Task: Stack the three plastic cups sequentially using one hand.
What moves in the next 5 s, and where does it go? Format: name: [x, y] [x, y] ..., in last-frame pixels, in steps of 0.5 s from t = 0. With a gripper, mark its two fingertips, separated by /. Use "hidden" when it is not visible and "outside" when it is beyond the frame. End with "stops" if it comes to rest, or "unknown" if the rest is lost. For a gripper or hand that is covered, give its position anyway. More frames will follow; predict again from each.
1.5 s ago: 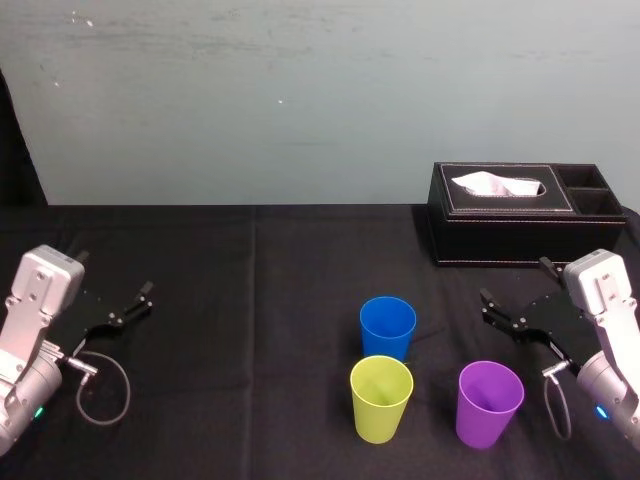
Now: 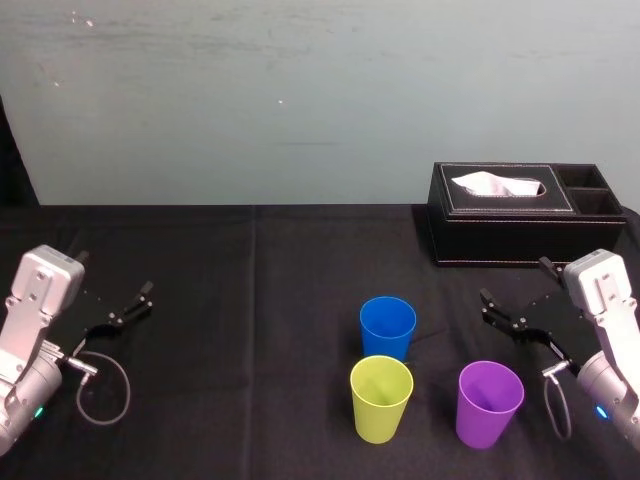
robot's right gripper: [485, 289]/[540, 261] [485, 289]/[540, 261] [485, 289]/[540, 261] [485, 286]/[540, 259] [502, 280]/[558, 257] [540, 340]/[594, 311] [535, 439]/[582, 398] [497, 455]/[542, 414] [476, 441]/[524, 407] [463, 429]/[511, 398] [455, 416]/[504, 386]

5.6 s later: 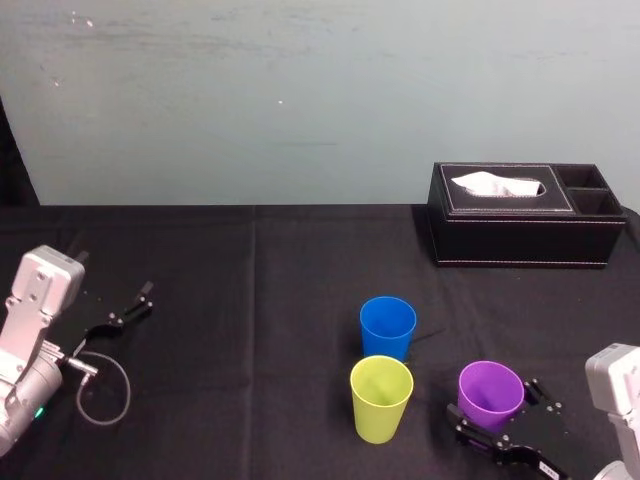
purple plastic cup: [488, 404] [489, 403] [490, 394] [470, 348] [438, 281] [418, 268] [405, 266] [401, 273] [398, 281] [395, 287] [390, 296]
robot's right gripper: [450, 407]/[501, 378] [455, 403]/[496, 380] [455, 397]/[492, 372] [448, 336]/[484, 310] [401, 281]/[435, 255] [385, 268]/[419, 244] [375, 268]/[408, 244] [373, 276]/[406, 253] [371, 285]/[403, 262] [368, 289]/[399, 266] [364, 300]/[395, 277]

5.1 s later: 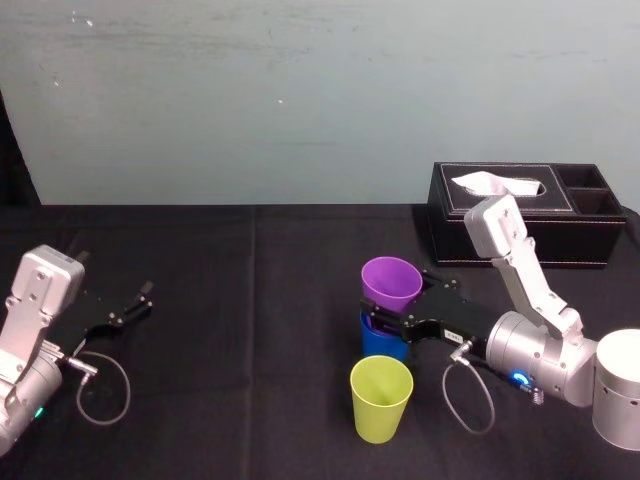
purple plastic cup: [389, 298] [388, 304] [387, 328] stops
robot's right gripper: [364, 302]/[395, 279] [362, 308]/[395, 282] [360, 308]/[403, 276] [387, 281]/[433, 250] [422, 347]/[464, 311] [424, 432]/[463, 389] [401, 450]/[441, 402] [384, 441]/[425, 397] [371, 432]/[413, 390] [361, 426]/[403, 385] [350, 424]/[392, 383]

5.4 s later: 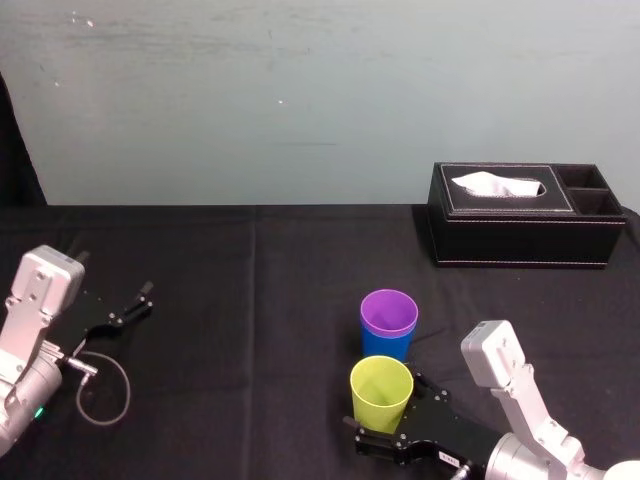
lime green plastic cup: [380, 398] [380, 398] [378, 399] [375, 389] [362, 337] [385, 259] [403, 256] [403, 272] [399, 279] [396, 287] [392, 304]
robot's right gripper: [345, 418]/[387, 378] [342, 417]/[385, 377] [348, 410]/[379, 382] [342, 406]/[372, 377] [331, 330]/[360, 300] [362, 258]/[392, 235] [372, 267]/[401, 246] [371, 282]/[400, 260] [368, 289]/[396, 267] [367, 300]/[395, 279] [366, 301]/[396, 278]

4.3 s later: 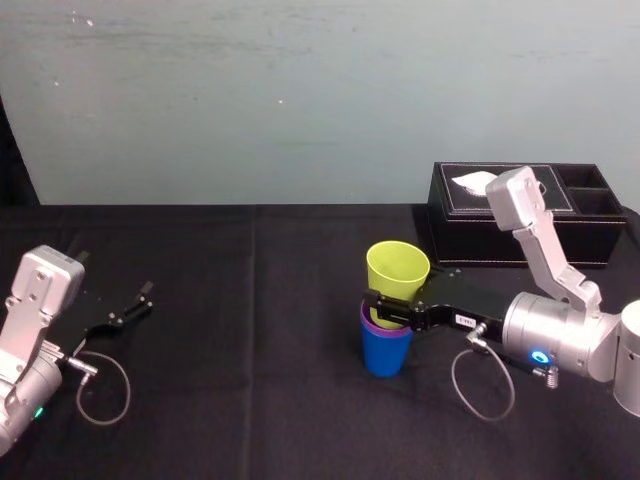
lime green plastic cup: [396, 284] [395, 292] [388, 322] stops
robot's right gripper: [366, 295]/[395, 274] [367, 300]/[395, 279] [362, 304]/[401, 275] [370, 280]/[412, 252] [445, 257]/[498, 241] [454, 296]/[508, 280] stops

